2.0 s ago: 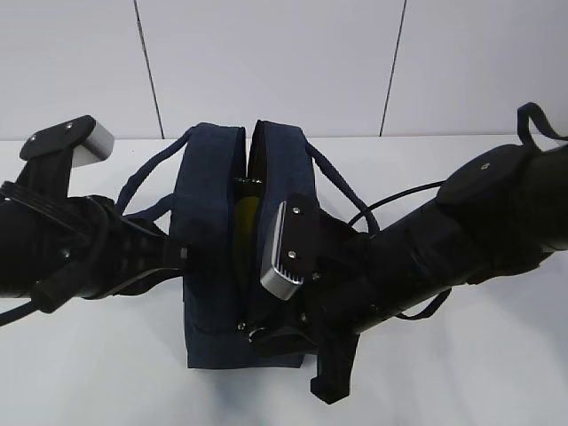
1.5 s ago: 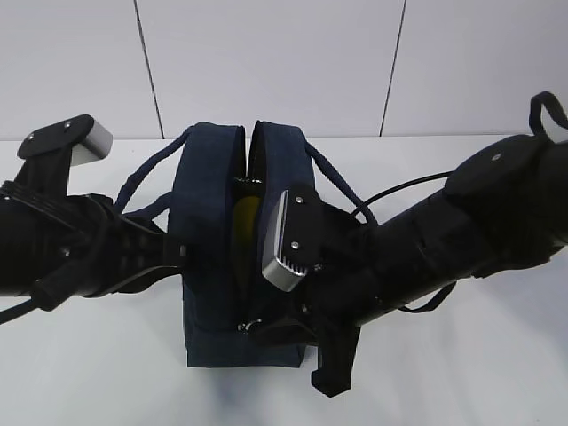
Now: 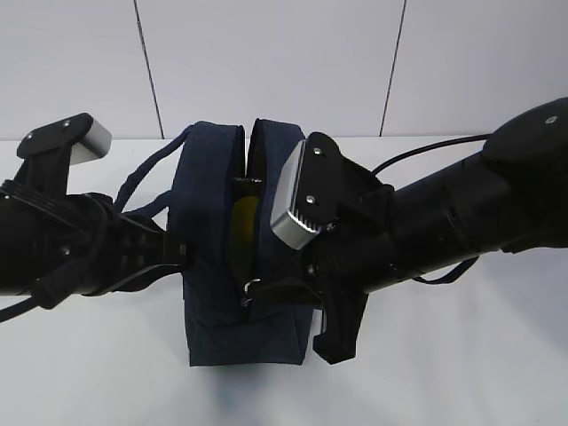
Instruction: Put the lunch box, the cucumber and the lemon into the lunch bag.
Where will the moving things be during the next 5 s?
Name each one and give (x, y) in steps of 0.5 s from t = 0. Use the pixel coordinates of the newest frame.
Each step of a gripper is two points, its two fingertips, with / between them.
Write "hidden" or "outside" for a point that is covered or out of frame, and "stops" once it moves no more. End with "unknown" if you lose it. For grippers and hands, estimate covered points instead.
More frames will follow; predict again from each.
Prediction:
robot's left gripper: (195, 255)/(196, 255) (195, 254)/(196, 254) (196, 251)/(197, 251) (196, 251)/(196, 251) (195, 250)/(196, 250) (202, 267)/(203, 267) (202, 267)/(203, 266) (196, 252)/(197, 252) stops
robot's right gripper: (251, 297)/(251, 297) (245, 285)/(245, 285) (236, 257)/(236, 257) (229, 231)/(229, 231) (228, 220)/(228, 220) (232, 208)/(232, 208) (236, 184)/(236, 184) (235, 166)/(235, 166) (232, 162)/(232, 162) (229, 152)/(229, 152) (217, 142)/(217, 142)

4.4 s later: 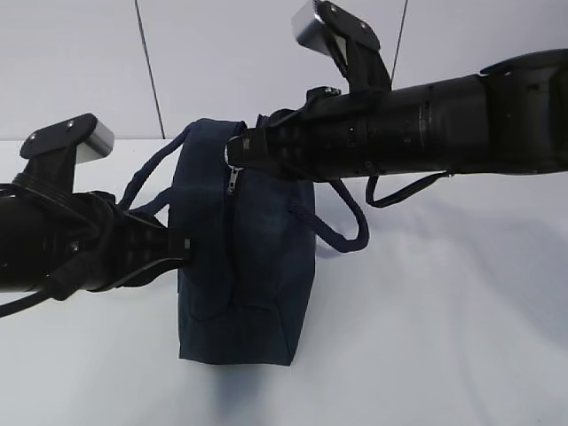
robot's left gripper: (196, 252)/(197, 251) (195, 251)/(196, 251) (194, 251)/(195, 251) (194, 249)/(195, 249) (196, 251)/(197, 251) (200, 257)/(201, 257) (202, 260)/(202, 260) stops
robot's right gripper: (232, 154)/(232, 154) (218, 144)/(218, 144) (235, 135)/(235, 135) (238, 113)/(238, 113) (242, 102)/(242, 102) (264, 102)/(264, 102) (249, 95)/(249, 95) (252, 97)/(252, 97) (254, 119)/(254, 119) (262, 102)/(262, 102) (264, 96)/(264, 96)

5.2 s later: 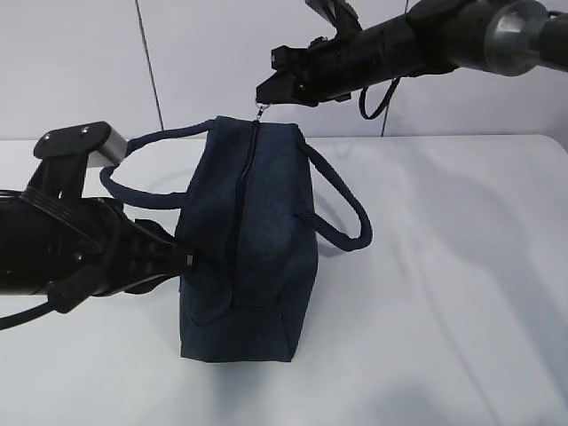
robot's left gripper: (201, 264)/(201, 264) (196, 279)/(225, 283) (193, 238)/(224, 238) (186, 144)/(212, 133) (199, 143)/(220, 127) (201, 147)/(223, 132) (209, 166)/(225, 156) (217, 167)/(217, 167) (222, 176)/(222, 176) (235, 178)/(236, 178) (240, 177)/(240, 177)
robot's right gripper: (264, 96)/(264, 96) (266, 101)/(266, 101) (267, 110)/(267, 110) (266, 116)/(266, 116) (266, 117)/(266, 117) (263, 107)/(263, 107) (263, 109)/(263, 109) (262, 109)/(262, 109) (260, 102)/(260, 102) (263, 96)/(263, 96) (263, 113)/(263, 113)

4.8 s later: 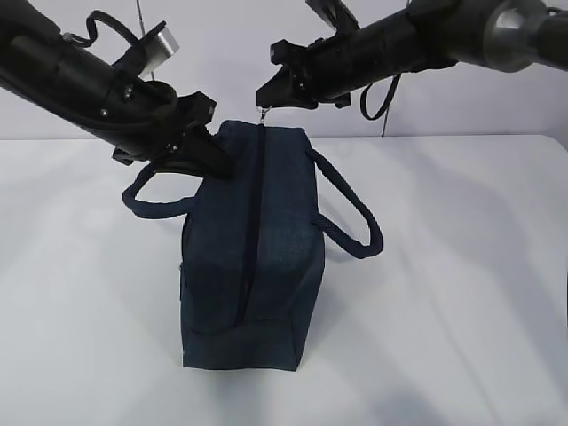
navy fabric lunch bag: (252, 246) (253, 246) (255, 249) (256, 252) (257, 256) (255, 259) (253, 262) (253, 261) (250, 259) (238, 258) (229, 253)
robot's left gripper: (236, 177)/(237, 177) (238, 176)/(238, 176) (247, 172)/(247, 172) (249, 172)/(249, 172) (248, 175)/(249, 175) (246, 177)/(246, 177) (244, 178)/(244, 178) (244, 179)/(244, 179) (240, 175)/(241, 175) (222, 179)/(222, 179) (208, 173)/(208, 174)
robot's right gripper: (263, 100)/(263, 100) (262, 115)/(262, 115) (265, 115)/(265, 115) (268, 124)/(268, 124) (266, 151)/(266, 151) (273, 168)/(273, 168) (272, 176)/(272, 176) (258, 132)/(272, 135) (249, 127)/(268, 132) (263, 97)/(284, 99) (298, 85)/(322, 82)

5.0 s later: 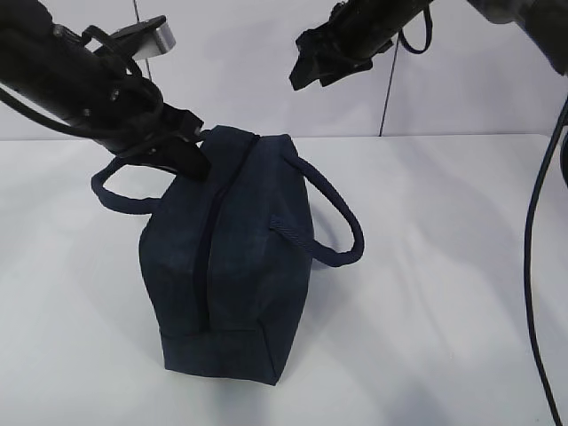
robot's left gripper: (208, 173)/(208, 174) (209, 173)/(210, 173) (188, 173)/(204, 175) (143, 145)/(161, 155) (53, 94)/(71, 115) (12, 58)/(37, 74) outside outside outside outside outside
robot's right gripper: (298, 85)/(322, 82) (346, 86)/(371, 77) (338, 76)/(366, 71) (349, 32)/(379, 29) (356, 13)/(388, 11) outside outside (455, 21)/(491, 13) (531, 109)/(565, 89) outside outside

